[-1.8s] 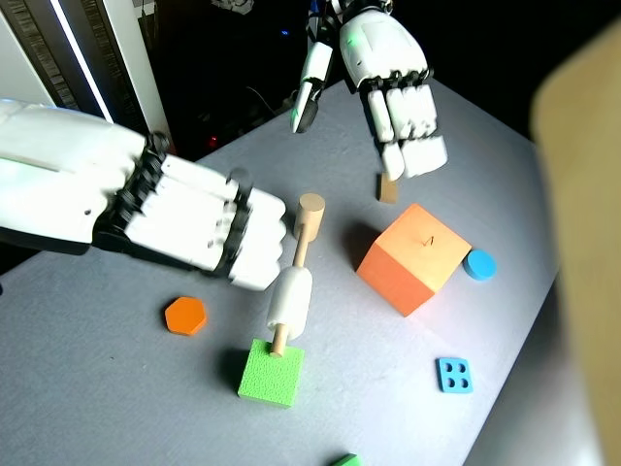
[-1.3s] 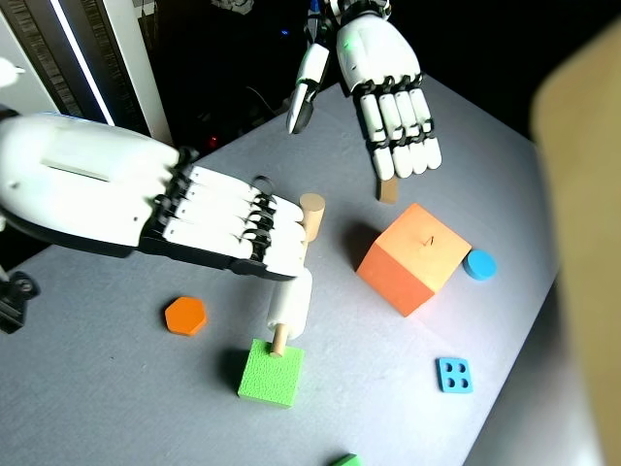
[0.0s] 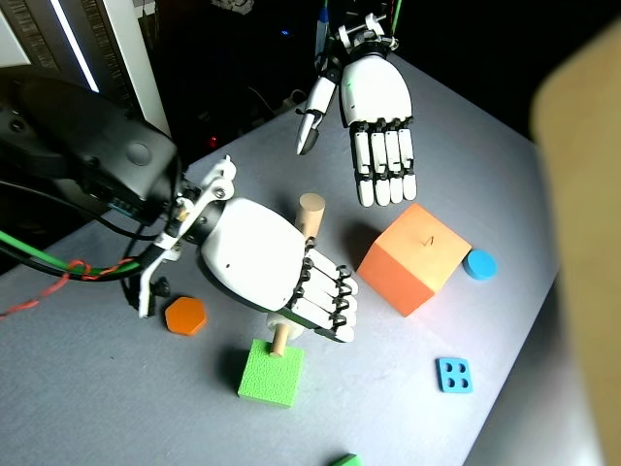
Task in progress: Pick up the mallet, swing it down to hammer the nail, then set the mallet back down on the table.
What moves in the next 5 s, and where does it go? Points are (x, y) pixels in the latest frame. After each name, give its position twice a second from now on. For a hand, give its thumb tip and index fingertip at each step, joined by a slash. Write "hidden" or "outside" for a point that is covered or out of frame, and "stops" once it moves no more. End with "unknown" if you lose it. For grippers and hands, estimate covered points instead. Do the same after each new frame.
wooden mallet with white grip: (296, 278) (296, 278) (296, 278) (296, 278) (296, 278) (296, 278) (294, 276) (289, 272) (279, 271) (269, 279) (320, 270)
left robot hand: (283, 238)/(356, 284) (284, 247)/(359, 287) (285, 256)/(362, 289) (285, 260)/(362, 293) (284, 262)/(361, 297) (284, 266)/(353, 300) (288, 271)/(331, 294) (288, 267)/(307, 281) (279, 260)/(290, 278) (267, 262)/(278, 285) (316, 254)/(328, 277)
right robot hand: (301, 152)/(367, 204) (307, 161)/(374, 212) (313, 170)/(381, 220) (317, 174)/(386, 222) (321, 177)/(390, 224) stops

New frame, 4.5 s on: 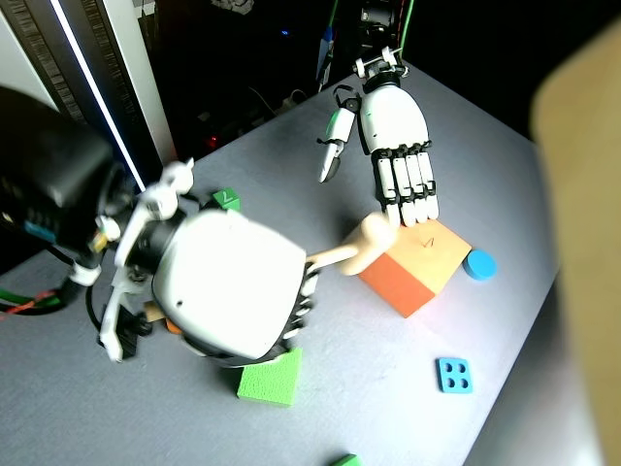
wooden mallet with white grip: (269, 279) (320, 270) (364, 263) (375, 264) (363, 277) (363, 275) (388, 255) (342, 271) (296, 286) (263, 285) (288, 267)
small nail: (431, 241) hidden hidden hidden hidden hidden hidden hidden hidden (423, 251) (423, 252)
left robot hand: (267, 262)/(278, 285) (316, 254)/(328, 277) (359, 247)/(371, 270) (370, 249)/(383, 271) (358, 260)/(370, 283) (358, 258)/(371, 281) (384, 240)/(397, 261) (339, 253)/(351, 275) (294, 266)/(306, 289) (262, 264)/(274, 287) (283, 248)/(302, 271)
right robot hand: (323, 181)/(394, 225) (324, 181)/(394, 226) (324, 181)/(394, 226) (325, 181)/(395, 227) (325, 183)/(395, 228) (326, 183)/(396, 229) (326, 183)/(396, 229) (326, 184)/(396, 230) (326, 184)/(397, 231) (327, 185)/(398, 233) (335, 179)/(409, 229)

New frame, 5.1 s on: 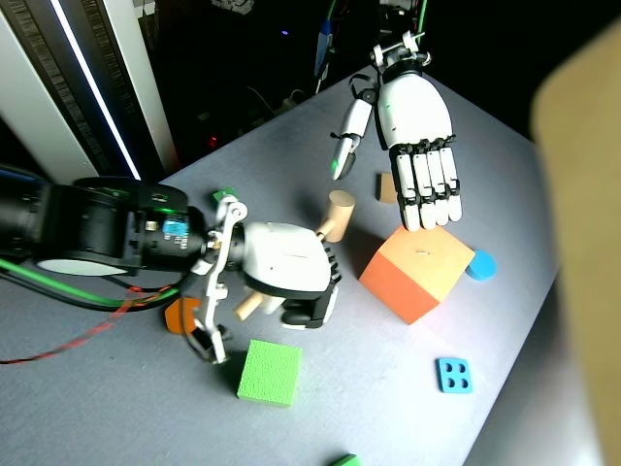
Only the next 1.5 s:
wooden mallet with white grip: (295, 263) (299, 282) (302, 286) (305, 290)
left robot hand: (289, 245)/(310, 268) (308, 236)/(360, 264) (292, 235)/(352, 268) (277, 233)/(344, 271)
right robot hand: (337, 178)/(412, 228) (322, 157)/(392, 216) (310, 149)/(380, 208) (298, 141)/(368, 200)

